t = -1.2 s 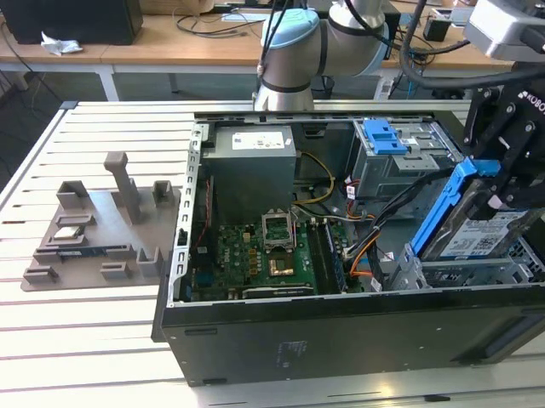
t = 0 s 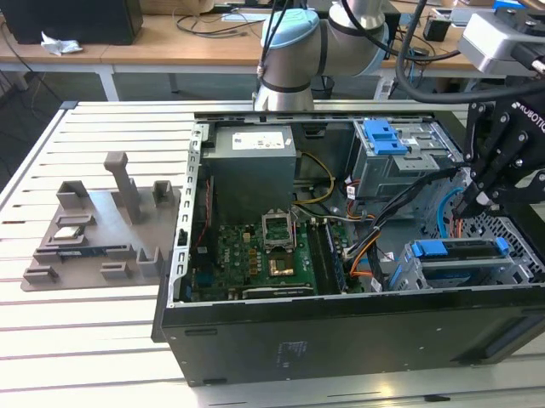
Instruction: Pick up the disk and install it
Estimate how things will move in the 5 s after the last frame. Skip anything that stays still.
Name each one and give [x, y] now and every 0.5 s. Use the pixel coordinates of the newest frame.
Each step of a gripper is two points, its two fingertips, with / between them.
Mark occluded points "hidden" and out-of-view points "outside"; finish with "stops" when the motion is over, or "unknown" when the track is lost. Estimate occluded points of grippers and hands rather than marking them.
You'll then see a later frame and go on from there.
black two-finger gripper: [456, 211]/[459, 216] [462, 209]/[466, 215] [468, 208]/[473, 214] [474, 206]/[480, 212] [481, 205]/[487, 211] [489, 205]/[494, 211] [489, 205]/[494, 211] [488, 203]/[494, 212] [485, 200]/[496, 213] [487, 191]/[499, 213] [480, 188]/[494, 213]

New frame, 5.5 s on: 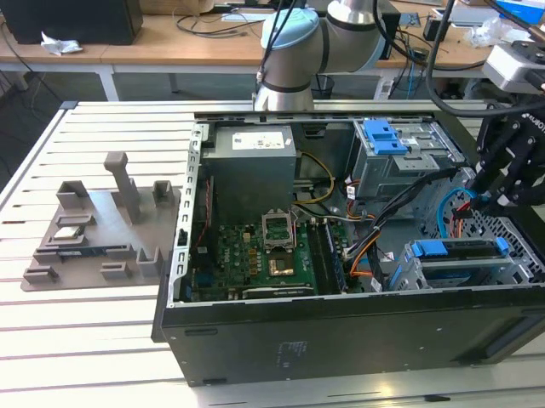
red and orange power cable: [459, 218] [459, 218] [458, 218] [458, 218] [458, 218] [459, 218] [459, 217] [458, 216] [461, 219] [463, 223] [463, 228]
black two-finger gripper: [469, 189]/[484, 212] [471, 191]/[483, 211] [473, 194]/[482, 210] [474, 196]/[481, 209] [474, 196]/[481, 209] [475, 196]/[481, 208] [475, 196]/[481, 207] [475, 201]/[479, 207] [476, 212]/[480, 217] [475, 224]/[480, 229] [473, 236]/[477, 241]

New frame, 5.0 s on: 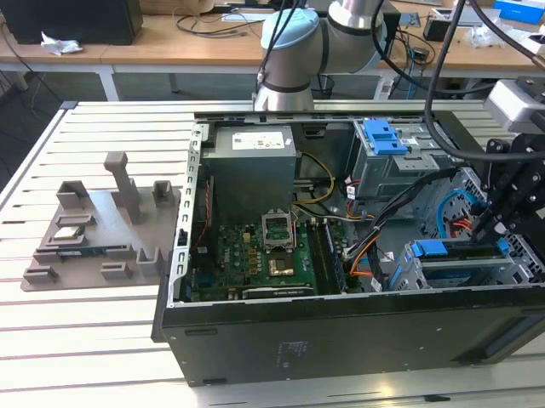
black two-finger gripper: [473, 236]/[477, 241] [471, 238]/[475, 243] [469, 239]/[473, 244] [467, 240]/[471, 245] [469, 235]/[474, 244] [472, 227]/[479, 242] [479, 218]/[485, 228] [486, 208]/[492, 216] [488, 200]/[498, 215] [489, 191]/[503, 215] [491, 183]/[509, 214]

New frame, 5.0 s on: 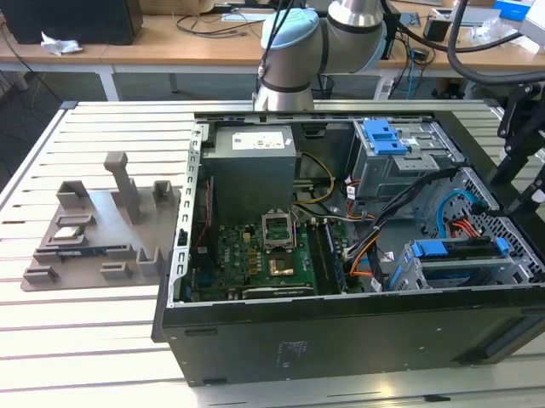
blue SATA data cable: [454, 209] [454, 209] [453, 210] [453, 210] [453, 211] [454, 211] [453, 214] [453, 217] stops
black two-finger gripper: [491, 183]/[509, 214] [486, 189]/[501, 216] [480, 195]/[493, 218] [474, 201]/[485, 219] [472, 207]/[480, 220] [472, 214]/[477, 221] [471, 221]/[475, 226] [469, 228]/[473, 233] [467, 233]/[471, 239] [464, 237]/[468, 242] [462, 239]/[466, 244]

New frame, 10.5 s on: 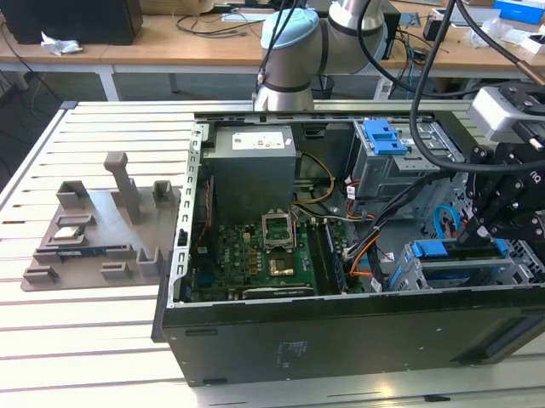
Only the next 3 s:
black two-finger gripper: [456, 239]/[461, 245] [456, 240]/[461, 245] [459, 237]/[464, 243] [466, 228]/[471, 234] [475, 215]/[480, 221] [481, 206]/[487, 212] [485, 199]/[491, 206]

